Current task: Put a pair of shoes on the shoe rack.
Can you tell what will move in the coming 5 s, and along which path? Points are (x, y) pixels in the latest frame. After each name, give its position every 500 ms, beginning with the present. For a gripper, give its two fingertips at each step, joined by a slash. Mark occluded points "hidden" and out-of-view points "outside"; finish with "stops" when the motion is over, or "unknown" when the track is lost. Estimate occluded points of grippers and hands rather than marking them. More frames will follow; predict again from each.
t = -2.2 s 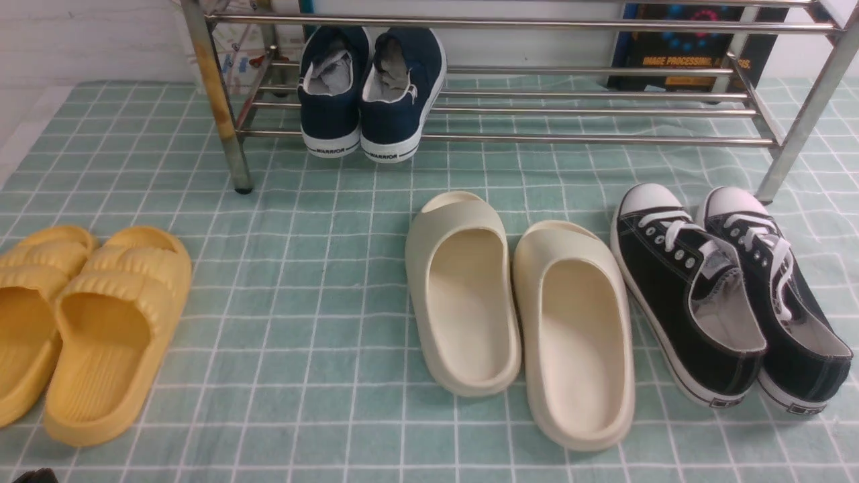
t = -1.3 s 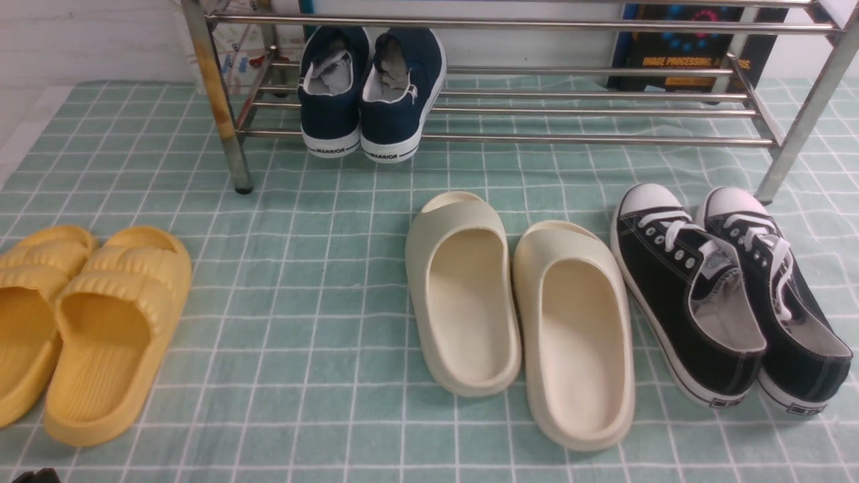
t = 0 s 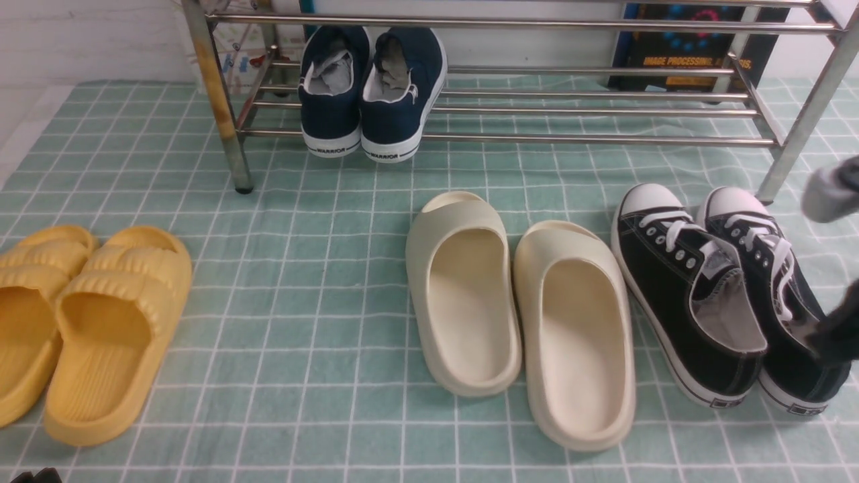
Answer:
black canvas sneaker: (687, 295) (687, 295) (673, 244) (658, 192) (630, 145) (580, 106) (575, 95) stops
robot's right gripper: (836, 337)/(837, 337) (688, 354)/(734, 334) (694, 352)/(696, 351) (708, 262)/(710, 262) (629, 166)/(630, 165) (582, 139)/(583, 138) (580, 123)/(584, 121) (573, 121)/(614, 98) (629, 178)/(671, 158) (766, 309)/(813, 289) (758, 363)/(790, 352)

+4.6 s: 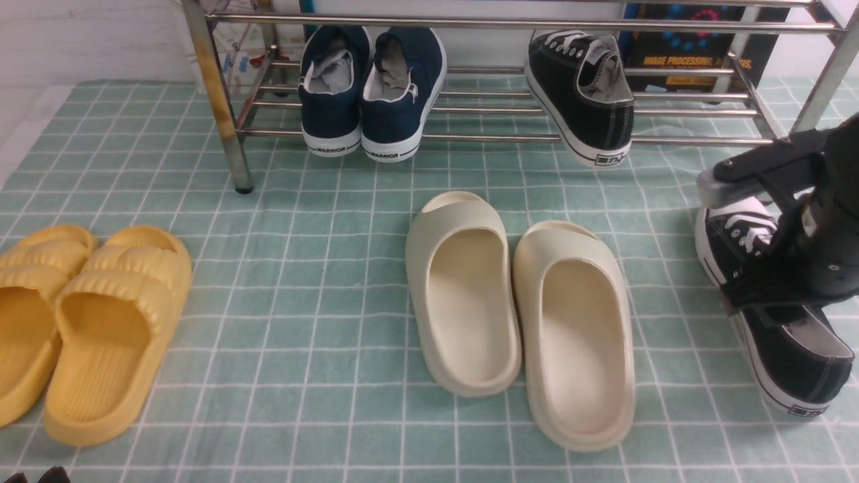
black canvas sneaker: (774, 302) (766, 307) (752, 236) (727, 162) (679, 125) (660, 119) (655, 109) (658, 96) (657, 86) stops
robot's right gripper: (762, 313)/(810, 296) (753, 366)/(770, 360) (794, 270)/(796, 269) (735, 202)/(737, 201) (667, 160)/(668, 159) (649, 150)/(651, 149) (644, 140)/(645, 139) (658, 125)/(660, 124) (650, 110)/(652, 108) (640, 102)/(668, 83) (714, 70)/(740, 56)

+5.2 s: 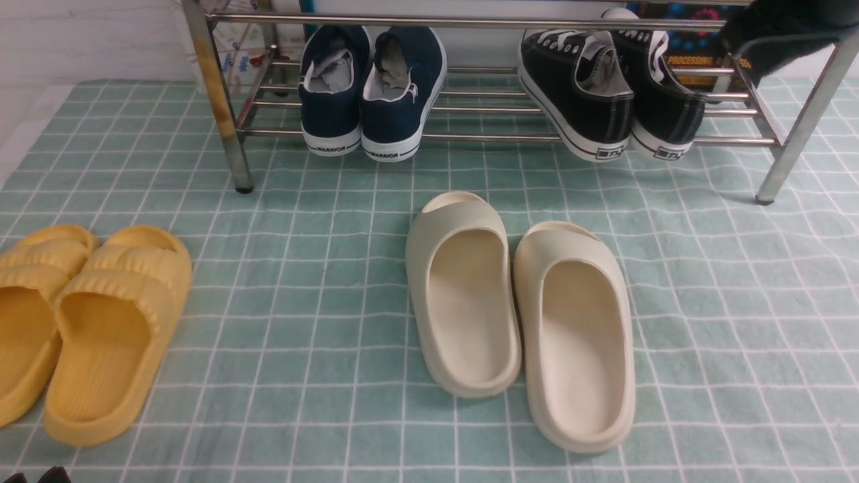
robot's right gripper: (759, 69)/(759, 69) outside outside outside outside outside outside outside stops

